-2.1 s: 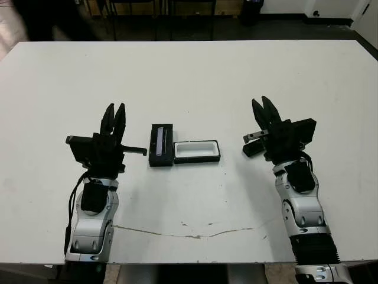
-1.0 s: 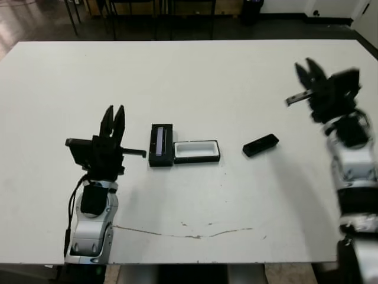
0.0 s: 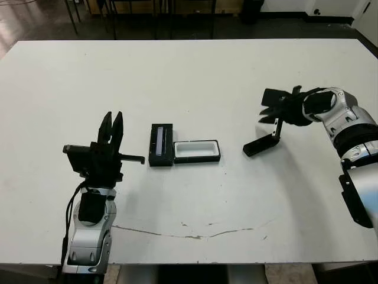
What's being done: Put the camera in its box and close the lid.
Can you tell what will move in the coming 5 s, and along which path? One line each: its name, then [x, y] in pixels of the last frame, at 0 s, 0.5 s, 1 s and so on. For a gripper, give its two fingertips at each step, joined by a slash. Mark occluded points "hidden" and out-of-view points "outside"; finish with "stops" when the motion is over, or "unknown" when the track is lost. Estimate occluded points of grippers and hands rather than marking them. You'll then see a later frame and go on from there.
small black camera: [260, 145] [263, 148] [264, 153] [262, 160] [262, 162] [262, 162] [262, 162] [262, 162] [262, 162] [259, 161] [265, 143]
right gripper: [258, 121]/[259, 114] [263, 134]/[264, 127] [268, 146]/[268, 139] [275, 159]/[274, 151] [283, 138]/[285, 130] [274, 134]/[282, 125] [260, 161]/[276, 143] [256, 174]/[280, 147] [257, 170]/[274, 151] [257, 168]/[266, 155] [265, 150]/[273, 136]

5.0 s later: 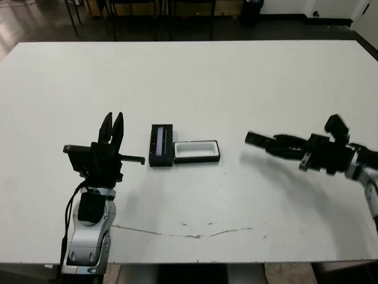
small black camera: [265, 143] [237, 103] [210, 128] [205, 140] [208, 147] [204, 148] [196, 149] stops
right gripper: [265, 150]/[273, 136] [239, 111]/[245, 95] [212, 135]/[213, 117] [207, 146]/[207, 128] [210, 153]/[209, 136] [207, 154]/[206, 138] [197, 154]/[197, 138] [202, 145]/[206, 114] [207, 135]/[214, 89] [200, 124]/[220, 89] [195, 138]/[202, 122]

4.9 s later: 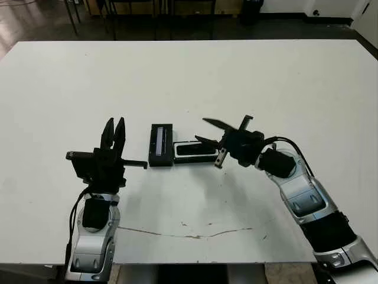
black box lid: [161, 145] [161, 145] [161, 145] [161, 145] [161, 145] [161, 145] [161, 145] [161, 146] [160, 147] [159, 156] [159, 156]
left gripper: [112, 118]/[123, 117] [112, 118]/[123, 117] [110, 118]/[121, 117] [116, 52]/[127, 59] [143, 66]/[150, 75] [154, 90]/[157, 97] [153, 112]/[153, 118] [158, 119]/[158, 125] [159, 117]/[159, 122] [160, 127]/[160, 133] [163, 116]/[164, 123]
right gripper: [195, 136]/[203, 118] [197, 146]/[200, 134] [207, 151]/[210, 142] [228, 106]/[234, 100] [234, 97]/[241, 91] [234, 101]/[240, 95] [233, 105]/[240, 99] [234, 109]/[240, 103] [233, 111]/[240, 105] stops

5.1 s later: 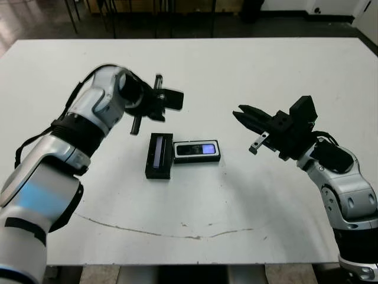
left gripper: [164, 114]/[164, 121] [165, 128]/[164, 135] [170, 140]/[169, 147] [162, 120]/[163, 129] [151, 111]/[163, 123] [145, 126]/[172, 141] [139, 142]/[181, 159] [138, 155]/[186, 170] [137, 161]/[185, 171] [136, 162]/[183, 170] [137, 163]/[182, 170]
right gripper: [232, 112]/[239, 106] [232, 114]/[237, 108] [231, 113]/[237, 107] [231, 113]/[237, 106] [230, 114]/[236, 108] [229, 116]/[235, 109] [227, 118]/[233, 111] [226, 118]/[232, 112] stops

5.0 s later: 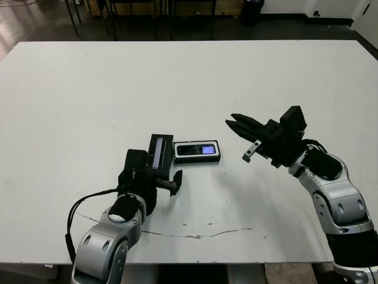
black box lid: [158, 157] [155, 153] [155, 151] [144, 98] [158, 114] [168, 124] [177, 131] [179, 141] [181, 146] [187, 148] [195, 149]
left gripper: [137, 163]/[182, 170] [141, 161]/[164, 166] [141, 157]/[167, 163] [125, 100]/[145, 118] [137, 105]/[148, 130] [147, 114]/[156, 138] [156, 121]/[166, 145] [160, 130]/[169, 154] [162, 137]/[169, 161] [168, 139]/[175, 162] [175, 140]/[182, 163]
right gripper: [226, 121]/[231, 114] [227, 120]/[233, 114] [227, 121]/[233, 114] [235, 118]/[241, 113] [241, 116]/[247, 111] [243, 116]/[249, 111] stops

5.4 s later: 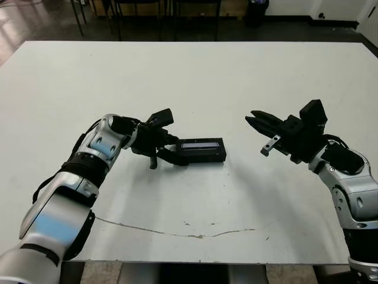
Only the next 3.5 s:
left gripper: [181, 141]/[188, 163] [182, 142]/[188, 165] [167, 137]/[171, 171] [135, 130]/[140, 173] [142, 93]/[168, 107] [190, 113]/[201, 114] [190, 143]/[198, 145] [185, 150]/[195, 151]

